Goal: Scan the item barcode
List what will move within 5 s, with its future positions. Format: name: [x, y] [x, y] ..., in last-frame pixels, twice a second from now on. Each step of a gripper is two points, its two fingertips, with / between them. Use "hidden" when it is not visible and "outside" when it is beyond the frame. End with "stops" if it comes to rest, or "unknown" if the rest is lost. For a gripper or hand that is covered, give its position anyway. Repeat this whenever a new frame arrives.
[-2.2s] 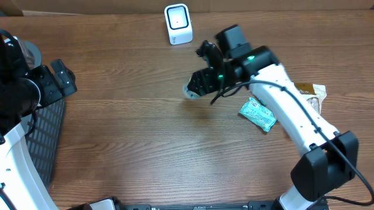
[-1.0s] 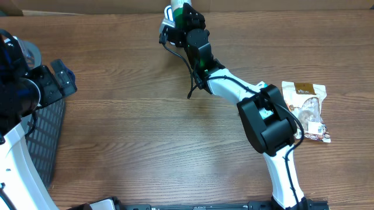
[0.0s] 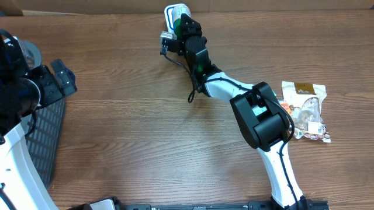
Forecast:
small jar with green lid: [182, 17] [190, 16] hidden [240, 108] [238, 104] stops
robot's right gripper: [181, 30]/[185, 17] [186, 33]/[197, 17] [200, 103]/[215, 92] [233, 107]/[250, 104] [230, 104]/[246, 101] [231, 103]/[247, 101] [231, 98]/[257, 95] [247, 108]/[278, 102] [248, 110]/[280, 103] [259, 101]/[294, 90] [261, 108]/[295, 95]

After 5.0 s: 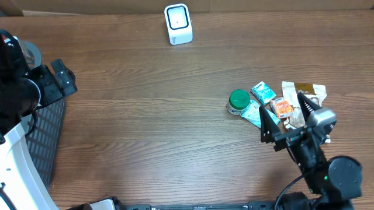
robot's left gripper: [29, 97]/[69, 78] [29, 97]/[69, 78] [29, 97]/[69, 78] [29, 97]/[69, 78] [29, 97]/[69, 78] [42, 92]/[79, 78] [77, 108]/[108, 101] [103, 117]/[128, 115] [107, 122]/[132, 122] [93, 126]/[122, 123] [82, 129]/[112, 123]
robot's right gripper: [261, 108]/[295, 95] [251, 122]/[281, 110] [247, 126]/[275, 116] stops

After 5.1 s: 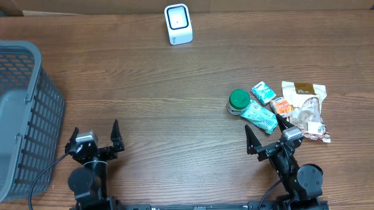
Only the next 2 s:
robot's left gripper: [80, 128]/[111, 122] [81, 126]/[113, 122] [94, 123]/[126, 123] stops

